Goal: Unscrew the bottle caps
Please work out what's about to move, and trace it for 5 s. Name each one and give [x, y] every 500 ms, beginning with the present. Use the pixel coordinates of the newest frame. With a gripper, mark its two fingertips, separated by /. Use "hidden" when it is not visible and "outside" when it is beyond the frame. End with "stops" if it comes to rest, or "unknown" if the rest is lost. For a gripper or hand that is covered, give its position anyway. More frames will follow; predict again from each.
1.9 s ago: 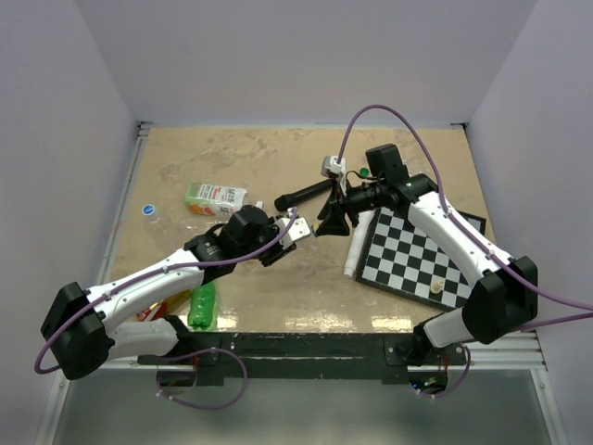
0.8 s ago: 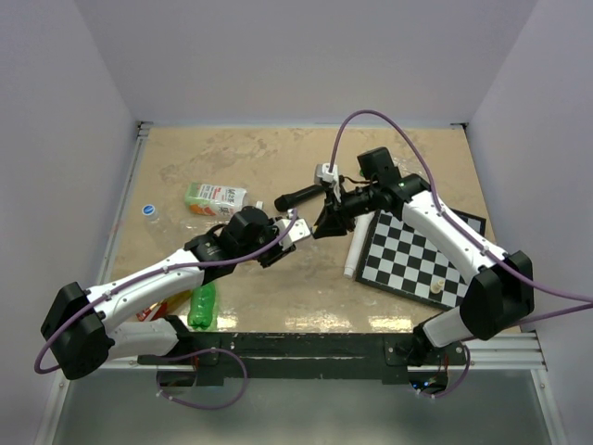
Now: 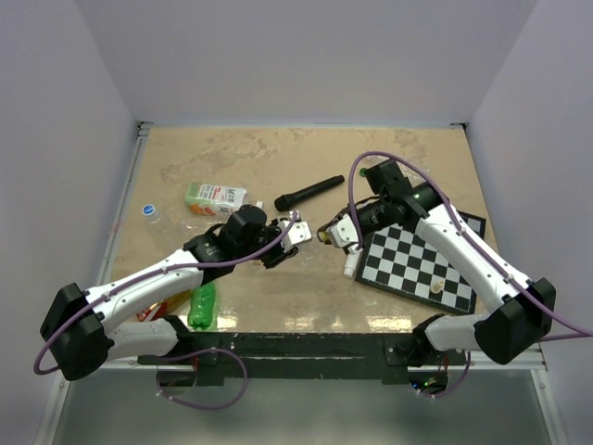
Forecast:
robot's right gripper: [325, 239]/[321, 231] [333, 238]/[327, 214] [324, 227]/[327, 209] [315, 235]/[320, 220] [316, 232]/[317, 227] [321, 231]/[318, 223] [325, 240]/[318, 221] [327, 236]/[328, 207] [316, 235]/[321, 216] [316, 235]/[317, 228] [324, 235]/[319, 226]

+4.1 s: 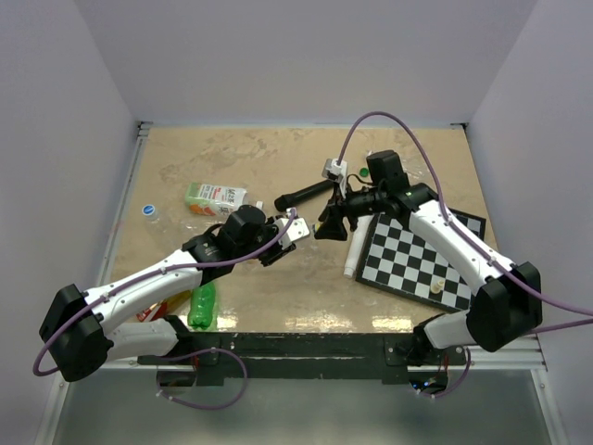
robot's right gripper: [315, 235]/[319, 219] [318, 235]/[318, 228] [323, 235]/[319, 226] [327, 242]/[320, 220] [337, 245]/[331, 214] [333, 239]/[335, 210] [324, 231]/[330, 210] [317, 234]/[321, 223] [323, 236]/[322, 229] [326, 241]/[321, 234] [336, 252]/[322, 227]

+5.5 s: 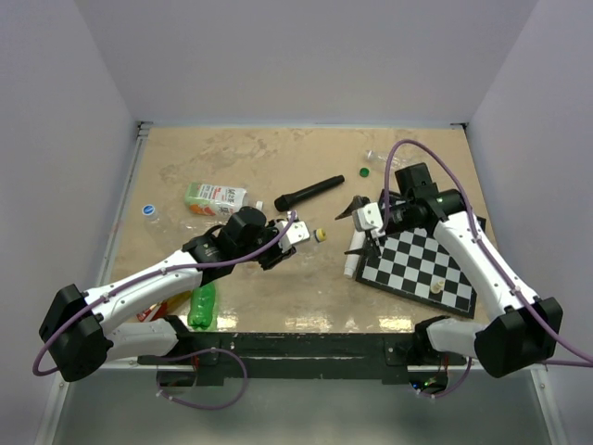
robot's right gripper: [345, 252]/[336, 219] [335, 241]/[334, 216] [317, 245]/[318, 225] [314, 243]/[315, 228] [314, 235]/[315, 226] [319, 236]/[317, 226] [319, 236]/[314, 226] [331, 247]/[320, 216] [323, 238]/[325, 208] [314, 237]/[317, 221] [316, 233]/[317, 226]

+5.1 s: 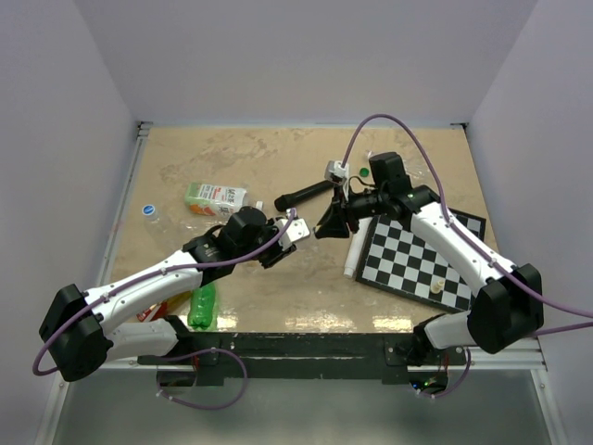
robot's right gripper: [316, 234]/[317, 226] [320, 233]/[316, 223] [322, 235]/[316, 223] [330, 246]/[322, 214] [320, 240]/[321, 221] [319, 233]/[319, 226] [324, 232]/[321, 222] [325, 232]/[320, 223] [333, 243]/[324, 214] [322, 240]/[321, 221] [320, 235]/[320, 224]

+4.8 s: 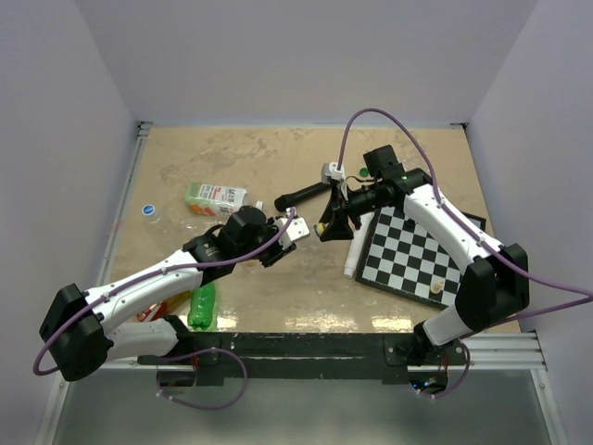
clear bottle with blue label: [289, 240] [289, 240] [289, 241] [289, 241] [288, 240] [288, 239] [288, 237] [288, 236] [290, 236] [300, 216] [321, 154]
yellow bottle cap: [321, 229] [322, 229] [328, 228] hidden hidden hidden hidden hidden hidden hidden [362, 184]
robot's left gripper: [285, 239]/[290, 250] [286, 238]/[291, 250] [285, 241]/[290, 252] [284, 240]/[289, 251] [283, 238]/[288, 249] [283, 238]/[288, 249] [285, 235]/[290, 246] [286, 232]/[292, 244] [289, 233]/[295, 244] [280, 222]/[293, 244] [237, 206]/[266, 231]
robot's right gripper: [321, 238]/[320, 223] [323, 234]/[321, 226] [335, 241]/[330, 231] [344, 190]/[346, 181] [356, 196]/[361, 191] [355, 187]/[366, 177] [338, 190]/[345, 156] [321, 255]/[304, 223] [310, 254]/[295, 226] [303, 240]/[297, 227] [325, 147]/[331, 135]

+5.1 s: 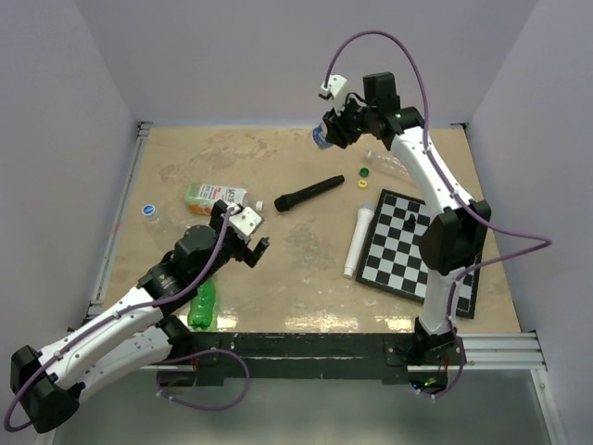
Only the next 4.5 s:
clear bottle with blue label: [327, 133] [341, 143] [353, 151] [351, 152] [349, 149] [346, 147] [344, 145] stops
robot's right gripper: [328, 138]/[336, 127] [343, 148]/[352, 139] [350, 153]/[359, 144] [347, 153]/[359, 141] [344, 148]/[357, 136] [342, 147]/[357, 133] [341, 143]/[356, 128] [341, 143]/[356, 128] [342, 139]/[359, 124] [352, 123]/[371, 105]

